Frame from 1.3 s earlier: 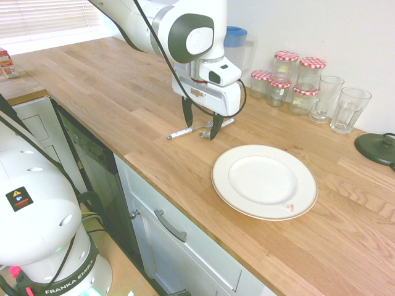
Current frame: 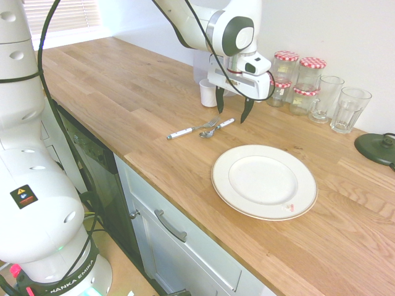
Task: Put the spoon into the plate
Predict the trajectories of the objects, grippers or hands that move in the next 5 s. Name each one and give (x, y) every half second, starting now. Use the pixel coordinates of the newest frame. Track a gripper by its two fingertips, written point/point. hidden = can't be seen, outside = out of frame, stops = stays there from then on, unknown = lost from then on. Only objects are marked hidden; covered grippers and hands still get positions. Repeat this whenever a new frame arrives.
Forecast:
white-handled spoon: (217, 128) (217, 128) (217, 128) (217, 128) (217, 130) (218, 129) (223, 129) (237, 144) (251, 159) (261, 171) (262, 175)
robot gripper: (220, 113)/(241, 123) (227, 120)/(247, 131) (224, 120)/(243, 131) (225, 122)/(240, 131) (228, 124)/(236, 129) (231, 123)/(234, 125) (237, 122)/(241, 124) (253, 136)/(257, 138) (268, 150)/(273, 153) (279, 161)/(283, 164) (280, 165)/(283, 169)

